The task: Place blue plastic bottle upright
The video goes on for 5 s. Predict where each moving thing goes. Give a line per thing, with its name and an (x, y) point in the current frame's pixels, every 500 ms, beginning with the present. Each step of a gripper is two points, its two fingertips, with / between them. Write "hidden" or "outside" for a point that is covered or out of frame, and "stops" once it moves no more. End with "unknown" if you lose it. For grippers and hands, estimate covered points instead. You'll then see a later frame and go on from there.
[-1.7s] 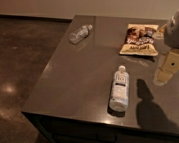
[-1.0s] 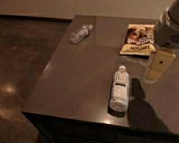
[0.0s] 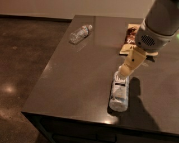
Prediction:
blue-labeled plastic tea bottle: (120, 90) (120, 90) (120, 90) (120, 90) (120, 90) (119, 89) (119, 87) (119, 84) (118, 75) (116, 64) (112, 58)
robot gripper: (121, 77)/(144, 42) (111, 76)/(146, 52) (107, 76)/(147, 60) (105, 77)/(148, 66) (103, 77)/(149, 72) (105, 78)/(140, 73) (107, 78)/(131, 75) (107, 78)/(124, 73) (103, 69)/(118, 62) (99, 59)/(112, 51) (97, 55)/(108, 45)

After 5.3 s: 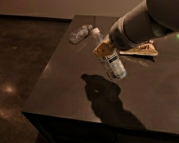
blue-labeled plastic tea bottle: (109, 55) (106, 51) (103, 51) (100, 52) (99, 54) (98, 55) (97, 54) (98, 53) stops
robot gripper: (95, 53)/(106, 42) (93, 49)/(104, 36) (92, 49)/(103, 35) (91, 51)/(102, 36) (90, 53)/(101, 38) (90, 55)/(100, 39) (90, 56)/(99, 39) (91, 55)/(102, 39) (91, 52)/(103, 37) stops

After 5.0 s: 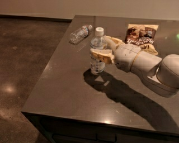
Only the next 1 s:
robot gripper: (91, 51)/(105, 37) (91, 53)/(106, 37) (87, 58)/(110, 34)

